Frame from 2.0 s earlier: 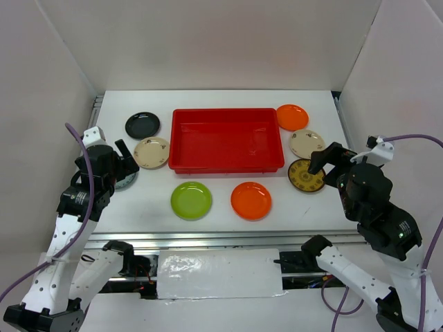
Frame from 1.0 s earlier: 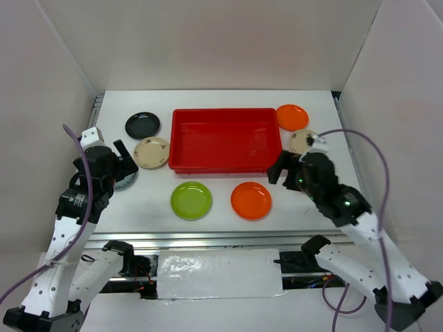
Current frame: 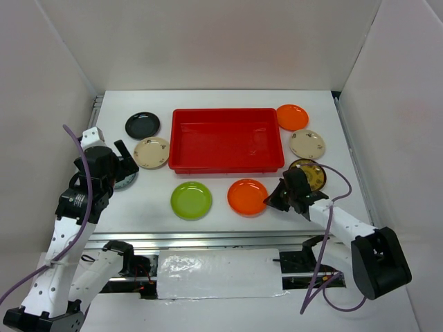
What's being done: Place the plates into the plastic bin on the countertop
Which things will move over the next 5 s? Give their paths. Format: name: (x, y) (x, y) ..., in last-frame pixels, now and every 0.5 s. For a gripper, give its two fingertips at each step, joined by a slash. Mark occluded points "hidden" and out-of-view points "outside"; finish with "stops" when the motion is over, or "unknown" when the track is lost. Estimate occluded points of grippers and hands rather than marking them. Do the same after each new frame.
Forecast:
orange plate: (248, 196) (249, 190) (244, 152) (233, 134) (227, 136) (226, 138) (226, 138) (226, 138) (226, 138) (226, 138) hidden
green plate: (191, 201) (191, 201) (191, 201) (191, 201) (191, 201) (191, 200) (194, 183) (204, 146) (223, 133) (224, 138) (225, 138)
robot's left gripper: (107, 169)/(131, 158) (114, 173)/(137, 162) (144, 204)/(163, 193) (152, 206)/(170, 196) (159, 203)/(176, 195) (172, 200)/(174, 200) (168, 194)/(168, 194) (188, 141)/(188, 141) (207, 130)/(207, 130) (199, 138)/(216, 132) (175, 142)/(195, 136)
robot's right gripper: (266, 202)/(266, 202) (268, 196)/(268, 196) (264, 153)/(264, 153) (248, 131)/(248, 131) (231, 135)/(246, 144) (232, 124)/(250, 133) (249, 126)/(268, 134) (269, 125)/(288, 134) (287, 148)/(304, 161) (305, 157)/(320, 175) (315, 186)/(323, 207)

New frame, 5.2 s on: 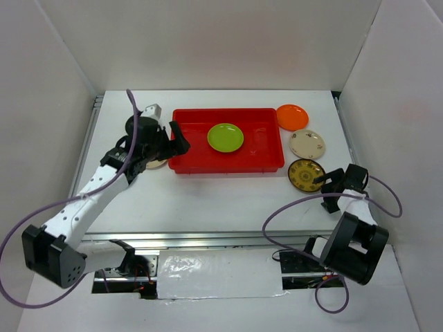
yellow patterned plate: (307, 175) (307, 175) (305, 172) (311, 152) (250, 134) (229, 133) (225, 138) stops
blue patterned plate: hidden hidden hidden (117, 173) (117, 173) (117, 173) (117, 173) (118, 169) (116, 167) (122, 144) (175, 119)
robot's left gripper: (168, 150)/(189, 144) (163, 159)/(184, 153) (159, 158)/(181, 152) (145, 158)/(165, 147) (113, 156)/(127, 137) (101, 167)/(112, 147) (111, 199)/(119, 177) (112, 188)/(115, 169) (113, 183)/(113, 182) (93, 156)/(93, 155) (191, 116)/(192, 116)
robot's right gripper: (314, 183)/(323, 203) (315, 182)/(319, 192) (316, 186)/(316, 186) (323, 165)/(323, 165) (255, 127)/(255, 127) (232, 135)/(245, 142) (232, 121)/(251, 129) (233, 142)/(248, 146) (238, 140)/(252, 142) (252, 137)/(267, 140) (305, 136)/(318, 152)

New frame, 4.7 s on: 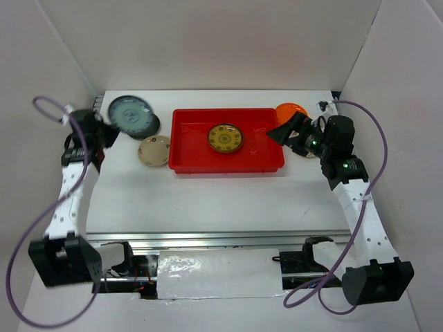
blue patterned plate: (131, 114) (207, 123) (225, 134) (225, 137) (225, 137) (225, 137) (225, 137) (225, 137) (225, 137) hidden hidden
cream floral plate: (307, 142) (307, 142) (307, 142) (307, 142) (307, 142) (304, 140) (302, 137) (246, 111) (224, 128) (225, 135) (226, 136)
robot's left gripper: (118, 128)/(118, 128) (203, 120)/(204, 119) (204, 134)/(212, 129) (195, 128)/(214, 121) (150, 146)/(173, 140) (138, 154)/(162, 149) (131, 157)/(155, 150) (126, 160)/(147, 149) (122, 159)/(141, 146) (124, 167)/(140, 151) (130, 176)/(141, 158)
robot's right gripper: (268, 132)/(284, 140) (318, 140)/(328, 159) (319, 145)/(328, 164) (322, 148)/(330, 169) (313, 144)/(321, 162) (314, 148)/(317, 153) (318, 148)/(318, 148) (269, 109)/(269, 109) (238, 136)/(238, 136) (234, 130)/(246, 138) (233, 120)/(252, 127)

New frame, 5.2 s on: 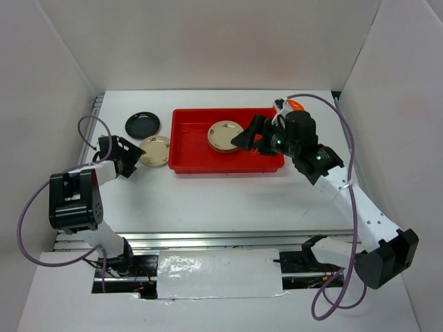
cream floral plate: (156, 151) (152, 151) (131, 130) (211, 119) (228, 127) (225, 134) stops
orange plate: (289, 112) (289, 112) (289, 112) (289, 112) (289, 112) (289, 112) (289, 112) (289, 112) (288, 112) (299, 102) (274, 101)
robot's left gripper: (135, 167)/(144, 152) (139, 161)/(139, 160) (115, 145)/(115, 145) (188, 114)/(188, 114) (213, 125)/(213, 125) (196, 130)/(213, 123) (162, 131)/(183, 125) (161, 145)/(183, 139) (159, 144)/(180, 137) (156, 145)/(177, 138) (143, 146)/(164, 136)
robot's right gripper: (232, 140)/(250, 144) (238, 143)/(255, 146) (247, 139)/(263, 143) (278, 130)/(293, 142) (284, 135)/(298, 149) (290, 123)/(304, 138) (297, 116)/(308, 132) (301, 114)/(307, 124) (301, 120)/(301, 120) (307, 122)/(307, 122) (314, 90)/(314, 90)

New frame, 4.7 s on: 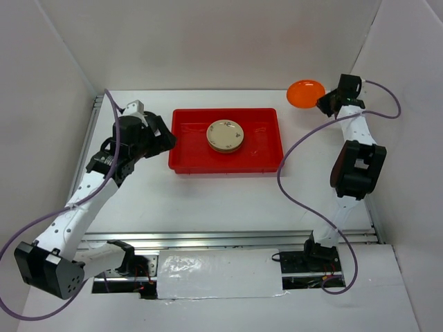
orange plate: (306, 94) (257, 105) (226, 119) (225, 133) (225, 133) (225, 133) (225, 133) (225, 133) hidden hidden hidden
black plate: (142, 124) (142, 124) (142, 124) (142, 124) (142, 124) (141, 124) (139, 88) (201, 115) (224, 130) stops
robot's left gripper: (154, 145)/(175, 138) (126, 144)/(144, 129) (118, 141)/(133, 125) (117, 144)/(129, 127) (131, 140)/(134, 123) (131, 132)/(131, 131) (124, 100)/(124, 100) (201, 113)/(201, 113) (208, 124)/(211, 123) (183, 119)/(204, 113) (104, 146)/(131, 136)
robot's right gripper: (317, 105)/(317, 105) (285, 88)/(285, 88) (242, 129)/(242, 129) (236, 117)/(251, 127) (234, 156)/(244, 158) (239, 163)/(246, 159) (250, 155)/(260, 154) (282, 142)/(298, 150) (283, 147)/(299, 154) (290, 144)/(309, 151) (299, 151)/(327, 155)

